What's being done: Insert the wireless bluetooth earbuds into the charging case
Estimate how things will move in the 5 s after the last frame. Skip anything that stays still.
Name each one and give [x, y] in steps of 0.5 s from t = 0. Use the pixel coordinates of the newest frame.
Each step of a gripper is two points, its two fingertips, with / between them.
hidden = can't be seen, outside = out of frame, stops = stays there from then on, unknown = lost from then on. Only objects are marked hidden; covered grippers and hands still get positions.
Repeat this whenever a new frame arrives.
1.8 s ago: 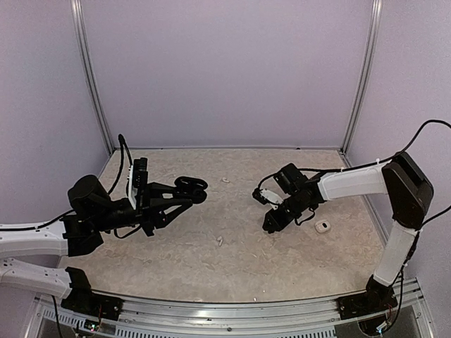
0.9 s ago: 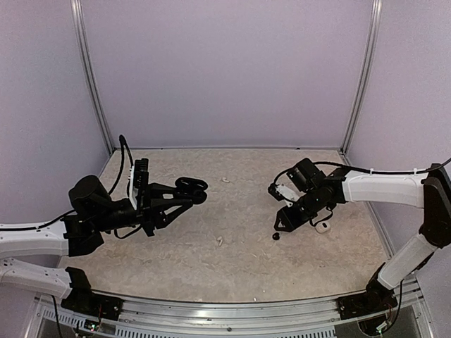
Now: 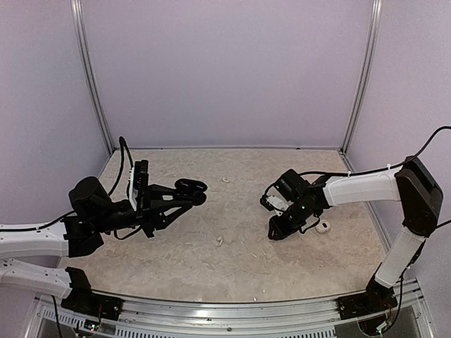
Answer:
black charging case: [191, 192] [191, 193] [191, 193] [191, 193] [195, 198] [203, 205] [206, 212] [208, 215] stops
black earbud: [276, 236] hidden hidden hidden [254, 164] hidden hidden hidden hidden hidden hidden
robot's left gripper: [189, 194]/[190, 202] [189, 195]/[190, 203] [189, 195]/[190, 203] [189, 195]/[190, 203] [193, 201]/[194, 208] [202, 207]/[202, 216] [205, 214]/[204, 223] [206, 217]/[206, 225] stops
robot's right gripper: [270, 237]/[275, 234] [275, 236]/[280, 233] [280, 235]/[283, 234] [283, 229]/[284, 229] [260, 166]/[260, 165] [215, 197]/[215, 196] [207, 210]/[207, 209] [206, 211]/[206, 210] [206, 215]/[206, 214] stops

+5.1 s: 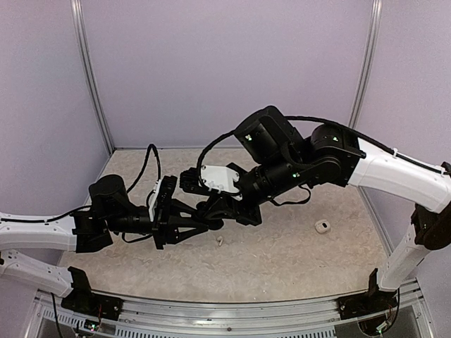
black charging case: [209, 216] [209, 215] [209, 212] [207, 208] [205, 205] [202, 199] [200, 191] [201, 186] [202, 186] [205, 186] [212, 186]
robot's left gripper: [207, 218]/[207, 226] [207, 216]/[207, 224] [207, 215]/[206, 223] [204, 210]/[204, 219] [204, 205]/[204, 213] [202, 199]/[202, 207] [198, 191]/[199, 197] [202, 187]/[203, 191] [204, 188]/[205, 191] [204, 187]/[206, 191] [176, 161]/[184, 169]
robot's right gripper: [206, 217]/[205, 211] [206, 219]/[206, 207] [214, 199]/[215, 186] [224, 185]/[227, 174] [216, 197]/[218, 185] [216, 198]/[218, 183] [220, 205]/[225, 176] [211, 200]/[217, 171] [207, 201]/[212, 175] [207, 196]/[211, 179] [220, 191]/[225, 177]

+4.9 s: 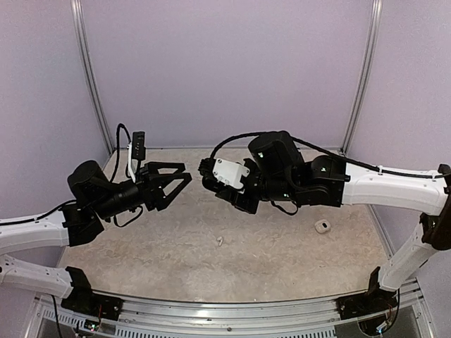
black charging case: [215, 184] [197, 196] [178, 204] [180, 212] stops
white charging case: [322, 226] [322, 226] hidden hidden [322, 226] [322, 226] [322, 226] [320, 226] [317, 227] [311, 228] [305, 231]
robot's left gripper: [183, 166]/[189, 175] [132, 156]/[148, 148] [128, 163]/[144, 154] [128, 164]/[144, 156] [133, 165]/[149, 157] [141, 166]/[157, 159] [151, 169]/[167, 165] [153, 169]/[168, 166] stops
robot's right gripper: [218, 194]/[223, 179] [195, 204]/[201, 196] [179, 211]/[184, 204] [182, 220]/[190, 210] [194, 205]/[207, 190] [254, 176]/[279, 164] [306, 215]/[330, 213] [312, 228]/[337, 226] [306, 227]/[324, 226] [300, 229]/[316, 225] [288, 230]/[305, 225]

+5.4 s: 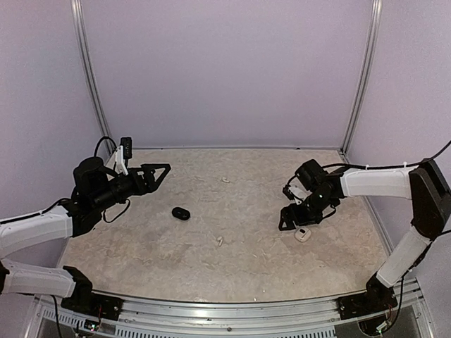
white charging case: [302, 234] [302, 234] [298, 236] [292, 237] hidden hidden [240, 197] hidden hidden [231, 202] [228, 206]
robot's left gripper: [154, 169]/[169, 167] [154, 169]/[169, 167] [153, 170]/[169, 167] [153, 169]/[168, 166] [153, 169]/[169, 166] [158, 172]/[171, 171] [195, 183]/[203, 186] [220, 200]/[225, 204] [229, 204]/[232, 207] [231, 203]/[233, 205] [221, 195]/[222, 199]
robot's right gripper: [280, 228]/[299, 224] [294, 235]/[317, 234] [285, 233]/[302, 231] [283, 239]/[302, 233] [285, 241]/[297, 236] [269, 218]/[278, 210] [235, 207]/[242, 192] [228, 212]/[234, 195] [228, 213]/[233, 196] [227, 214]/[235, 191] [231, 227]/[245, 189]

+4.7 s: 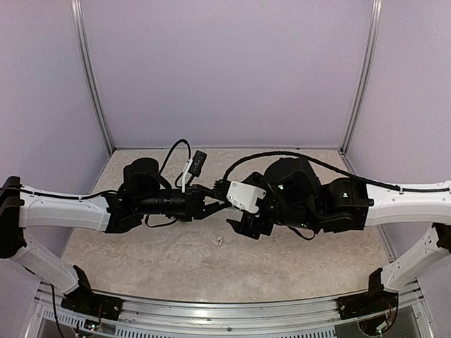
white charging case: [231, 202] [226, 208] [220, 215] [221, 218] [221, 217] [218, 212] [217, 209] [217, 207] [217, 205] [217, 203] [212, 197]
robot's left gripper: [228, 199]/[229, 201] [216, 201]/[216, 206] [218, 214]/[217, 221] [219, 217]/[219, 224] [220, 213]/[220, 227] [220, 207]/[220, 224] [221, 208]/[222, 222] [222, 210]/[222, 218] [222, 210]/[222, 218] [221, 210]/[221, 218] [217, 208]/[218, 215]
robot's right gripper: [228, 221]/[240, 187] [241, 219]/[251, 185] [233, 223]/[235, 204] [227, 225]/[227, 211] [227, 222]/[227, 215] [224, 216]/[225, 210] [223, 214]/[223, 206] [223, 213]/[224, 201] [222, 211]/[225, 193] [228, 194]/[232, 179] [235, 181]/[243, 164]

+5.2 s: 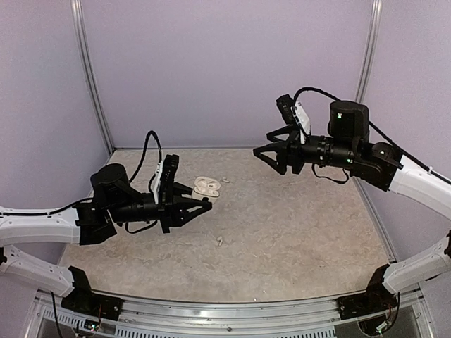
white charging case: [206, 189] [185, 178] [178, 175] [175, 173] [173, 173] [173, 174] [174, 176] [176, 177] stops
white earbud: [225, 180] [225, 180] hidden hidden hidden hidden hidden hidden hidden hidden [256, 248]
robot's left gripper: [209, 198]/[210, 204] [189, 185]/[191, 189] [182, 181]/[184, 185] [180, 180]/[182, 184] [178, 179]/[180, 183] [178, 181]/[180, 185] [178, 182]/[180, 186] [179, 183]/[182, 187] [183, 186]/[185, 190] stops
robot's right gripper: [254, 152]/[267, 137] [242, 155]/[259, 140] [222, 178]/[234, 170] [219, 177]/[229, 171] [220, 178]/[227, 173] [223, 181]/[226, 179] [231, 192]/[234, 190] [252, 227]/[254, 225] [259, 249]/[262, 246] [258, 248]/[264, 242] [257, 256]/[263, 247]

